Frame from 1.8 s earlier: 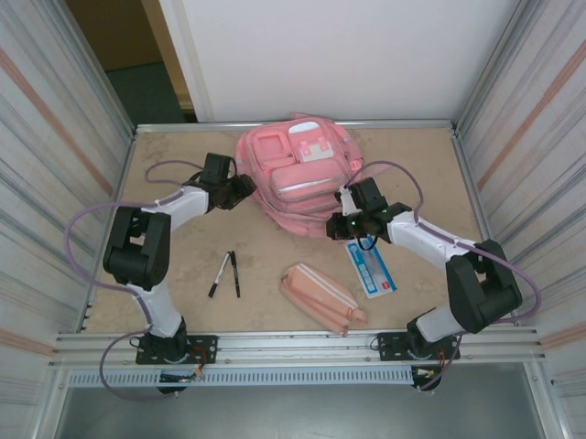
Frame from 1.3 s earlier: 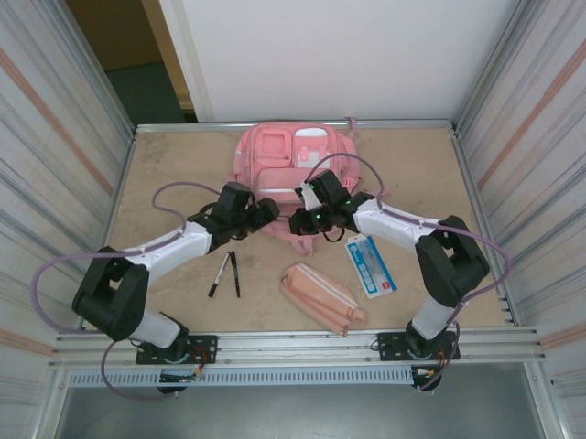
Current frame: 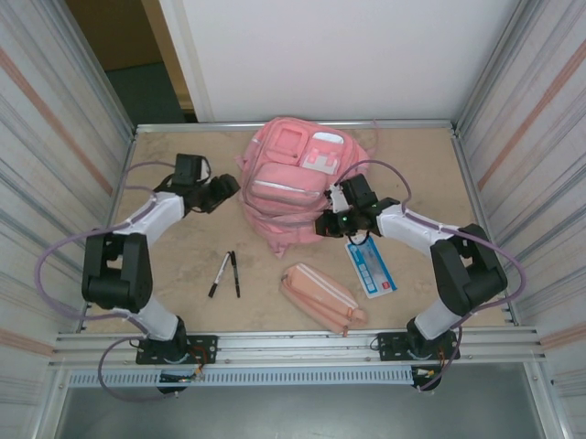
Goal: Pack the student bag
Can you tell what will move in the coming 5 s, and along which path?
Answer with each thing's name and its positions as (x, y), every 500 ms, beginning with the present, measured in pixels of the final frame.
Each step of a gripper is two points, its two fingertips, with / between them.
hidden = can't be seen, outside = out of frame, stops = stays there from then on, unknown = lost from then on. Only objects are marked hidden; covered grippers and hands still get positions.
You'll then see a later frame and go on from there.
pink backpack: (301, 180) (297, 183) (292, 186) (286, 189) (278, 195) (278, 196) (278, 197) (279, 197) (280, 198) (283, 201) (286, 201)
white marker with black cap: (219, 275) (217, 275) (214, 275) (211, 275) (206, 275) stops
robot's left gripper: (225, 197)/(238, 186) (234, 233)/(253, 222) (251, 230)/(257, 226) (242, 226)/(242, 226) (236, 230)/(237, 230) (238, 216)/(256, 213) (231, 216)/(253, 208) (243, 204)/(243, 204) (251, 196)/(251, 195) (254, 192)/(254, 192) (256, 190)/(257, 189)
robot's right gripper: (313, 228)/(314, 228) (281, 238)/(281, 238) (266, 249)/(266, 249) (294, 243)/(294, 243) (313, 240)/(318, 240) (325, 218)/(336, 217) (341, 214)/(356, 213) (326, 215)/(341, 213) (308, 212)/(322, 209) (310, 224)/(321, 220) (312, 232)/(324, 227)

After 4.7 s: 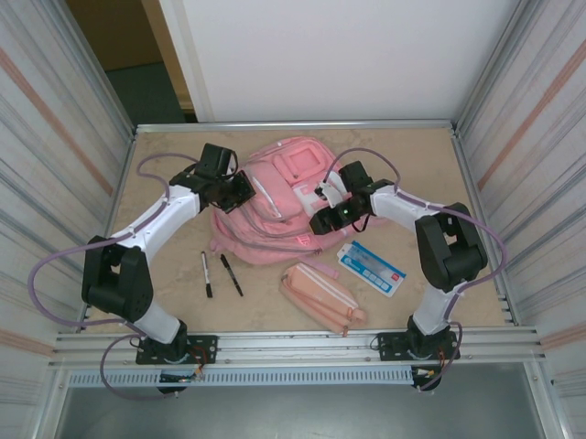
pink backpack: (285, 202) (287, 200) (296, 199) (303, 196) (306, 193) (309, 190) (309, 190) (309, 190) (309, 190) (313, 190) (320, 190)
robot's left gripper: (254, 192)/(254, 192) (257, 189)/(257, 188) (261, 186)/(261, 185) (272, 189)/(273, 188) (270, 188)/(275, 180) (269, 205)/(280, 201) (295, 239)/(309, 237) (297, 233)/(310, 231) (295, 235)/(299, 234) (287, 225)/(287, 225) (294, 223)/(294, 223)
robot's right gripper: (310, 228)/(320, 224) (315, 234)/(326, 229) (322, 226)/(323, 226) (311, 230)/(311, 230) (292, 234)/(298, 234) (335, 205)/(365, 206) (335, 209)/(356, 225) (330, 207)/(343, 223) (329, 212)/(334, 218) (337, 207)/(339, 210) (348, 190)/(363, 206)

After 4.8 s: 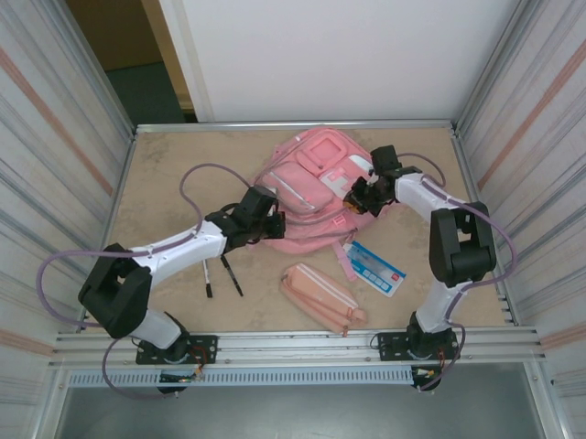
peach pencil case: (321, 298) (321, 298) (323, 298) (327, 297) (348, 298) (353, 297) stops
blue stationery package: (372, 269) (372, 268) (373, 269) (372, 268) (383, 266) (386, 267) (394, 267) (406, 268) stops
robot's left gripper: (283, 222)/(283, 222) (313, 224)/(313, 224) (328, 226)/(328, 226) (295, 219)/(295, 219) (338, 224)/(338, 224) (318, 229)/(318, 229) (313, 224)/(313, 224) (335, 232)/(335, 232) (269, 207)/(269, 207) (329, 234)/(338, 238) (339, 235)/(345, 237)
robot's right gripper: (347, 202)/(349, 204) (347, 196)/(361, 217) (339, 219)/(341, 223) (348, 207)/(351, 212) (334, 206)/(348, 224) (342, 216)/(343, 218) (341, 205)/(354, 226) (341, 225)/(342, 227) (346, 219)/(347, 221) stops

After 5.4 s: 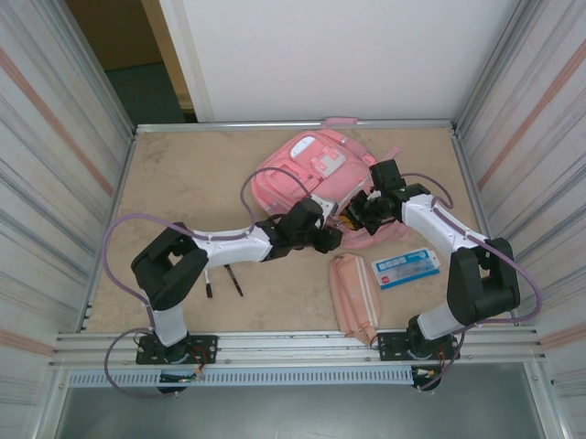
pink backpack: (326, 187) (325, 187) (324, 186) (324, 185) (323, 181) (319, 177) stops
robot's left gripper: (332, 229)/(341, 233) (334, 226)/(337, 227) (328, 222)/(328, 222) (325, 217)/(325, 217) (322, 210)/(322, 210) (310, 220)/(310, 220) (321, 217)/(321, 217) (324, 218)/(325, 218) (292, 203)/(292, 203) (273, 185)/(273, 185) (261, 212)/(273, 213)
robot's right gripper: (340, 218)/(341, 219) (339, 214)/(340, 216) (337, 212)/(338, 214) (339, 211)/(340, 212) (339, 206)/(341, 208) (332, 212)/(345, 232) (330, 210)/(337, 225) (329, 211)/(331, 215) (337, 210)/(337, 210) (329, 208)/(330, 209) (335, 209)/(350, 222)

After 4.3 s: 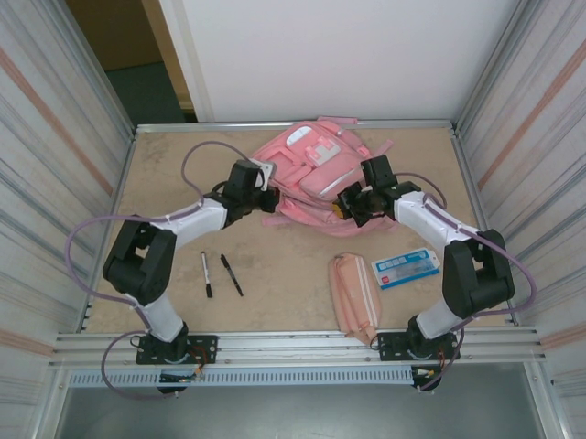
pink backpack: (319, 177) (316, 179) (314, 180) (312, 182) (308, 183) (303, 182) (298, 181) (291, 182) (282, 185) (274, 188) (273, 188)
peach pencil case: (355, 296) (355, 296) (355, 296) (355, 296) (355, 296) (355, 296) (355, 296) (355, 296) (355, 296) (355, 296) (343, 297)
robot's left gripper: (277, 191)/(277, 191) (252, 199)/(262, 198) (272, 233)/(285, 237) (267, 239)/(280, 244) (263, 239)/(276, 243) (267, 231)/(282, 237) (253, 216)/(268, 218) (240, 229)/(256, 230) (242, 243)/(257, 244) (294, 288)/(308, 293) (313, 291)/(327, 295)
robot's right gripper: (334, 207)/(335, 207) (321, 213)/(332, 226) (356, 196)/(371, 212) (343, 198)/(352, 208) (332, 196)/(334, 198) (315, 157)/(316, 159) (309, 149)/(310, 151) (289, 194)/(292, 196) (297, 231)/(315, 236) (352, 277)/(374, 281) (355, 289)/(366, 292)

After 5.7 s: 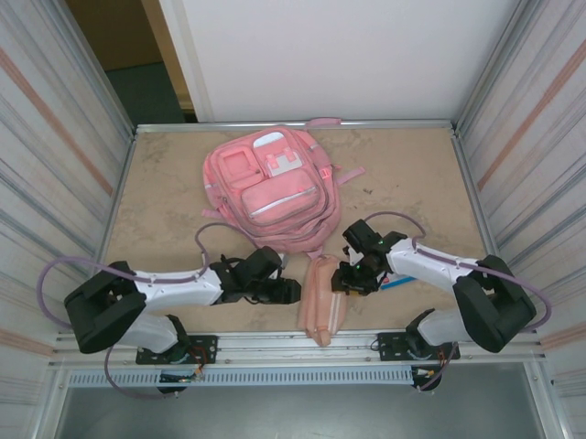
pink backpack: (273, 188) (273, 188) (273, 188) (273, 188) (265, 184) (264, 183) (263, 186) (263, 187) (267, 195) (270, 208) (276, 209)
peach pencil case: (323, 298) (304, 289) (285, 279) (240, 277) (228, 275) (236, 269) (248, 262) (256, 262) (269, 255) (267, 234) (270, 227)
robot's left gripper: (287, 295)/(302, 295) (306, 297)/(309, 297) (285, 277)/(286, 277) (226, 274)/(227, 274) (219, 270)/(220, 270) (228, 265)/(229, 265) (240, 259)/(241, 259) (248, 260)/(249, 259) (258, 253)/(259, 252) (251, 228)/(252, 228) (248, 232)/(256, 218)
robot's right gripper: (333, 289)/(344, 292) (327, 295)/(334, 296) (324, 261)/(343, 263) (309, 207)/(325, 217) (294, 194)/(301, 200) (298, 196)/(301, 199) (292, 183)/(293, 184) (291, 182)/(291, 183) (292, 171)/(292, 172) (292, 189)/(292, 190) (302, 196)/(302, 196)

